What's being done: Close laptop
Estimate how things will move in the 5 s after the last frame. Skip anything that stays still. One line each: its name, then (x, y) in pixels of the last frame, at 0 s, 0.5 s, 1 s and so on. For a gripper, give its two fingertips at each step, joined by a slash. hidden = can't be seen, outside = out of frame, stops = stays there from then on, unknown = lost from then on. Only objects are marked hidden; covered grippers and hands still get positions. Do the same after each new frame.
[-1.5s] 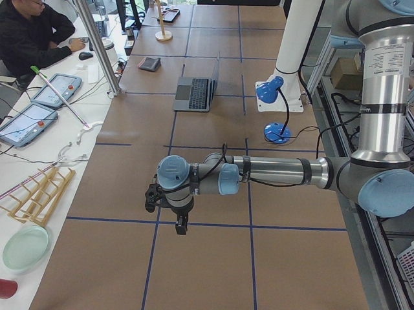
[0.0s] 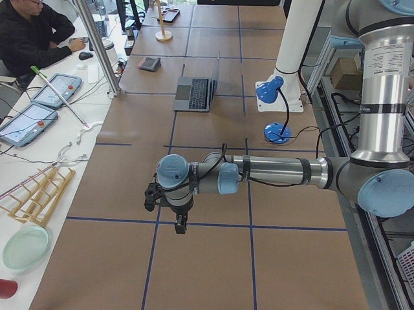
left gripper: (180, 233)/(181, 231) (184, 209)/(184, 206) (187, 184)/(187, 182) (190, 159)/(191, 157) (195, 138)/(195, 137) (201, 120)/(201, 119) (209, 110)/(210, 109) (218, 100)/(218, 99) (221, 98)/(221, 96) (224, 95)/(224, 94) (226, 93)/(226, 91)
right gripper: outside outside outside outside outside (207, 17)/(207, 16) (215, 27)/(216, 27) (222, 38)/(224, 37) (226, 44)/(227, 43) (229, 50)/(230, 49) (232, 55)/(233, 55)

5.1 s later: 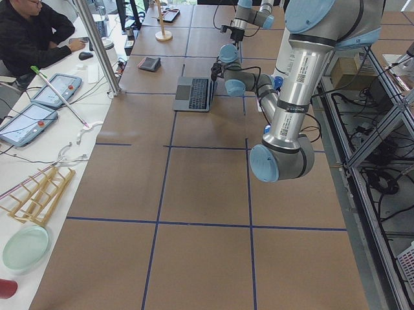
left gripper: (226, 92)/(226, 91) (223, 91)/(223, 90) (219, 90)/(219, 89) (214, 89)/(214, 88) (208, 88)/(208, 86) (203, 86)/(203, 85) (197, 86)/(197, 85) (192, 86)/(192, 84) (187, 86)/(187, 85) (183, 89)/(183, 88) (180, 92)/(180, 91)
right gripper: (233, 56)/(234, 56) (231, 56)/(232, 55) (229, 56)/(229, 55) (223, 55)/(224, 54) (217, 54)/(218, 53) (212, 54)/(212, 53) (207, 55)/(208, 55) (202, 57)/(203, 56) (198, 59)/(199, 58) (195, 62)/(196, 62) (192, 66)/(193, 65)

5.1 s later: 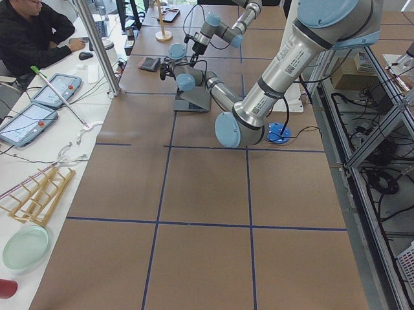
left gripper: (179, 92)/(179, 91) (176, 95)/(176, 93) (174, 97)/(174, 96) (175, 100)/(175, 98) (176, 101)/(176, 100) (175, 100)/(175, 99) (172, 103)/(172, 102) (167, 115)/(168, 113) (170, 147)/(171, 145) (177, 180)/(178, 178) (186, 206)/(187, 203)
right gripper: (191, 67)/(192, 66) (190, 69)/(191, 69) (188, 71)/(189, 70) (187, 71)/(187, 70) (186, 70)/(186, 69) (184, 68)/(185, 67) (186, 58)/(186, 58) (193, 40)/(193, 39) (200, 20)/(201, 19) outside outside

